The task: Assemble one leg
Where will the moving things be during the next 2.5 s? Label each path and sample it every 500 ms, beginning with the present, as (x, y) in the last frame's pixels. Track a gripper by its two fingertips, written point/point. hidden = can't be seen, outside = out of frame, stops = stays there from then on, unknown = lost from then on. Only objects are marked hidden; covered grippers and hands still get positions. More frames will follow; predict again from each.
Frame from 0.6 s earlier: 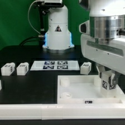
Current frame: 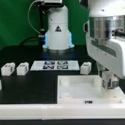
white table leg with markers: (109, 84) (110, 84) (110, 84) (110, 84) (102, 84) (95, 85)
white square tabletop: (89, 90) (89, 90) (89, 90) (89, 91) (82, 89) (77, 89)
gripper: (104, 77)/(113, 85) (99, 78)/(123, 83) (98, 81)/(123, 80) (104, 81)/(115, 80) (99, 80)/(110, 82) (90, 78)/(100, 82)

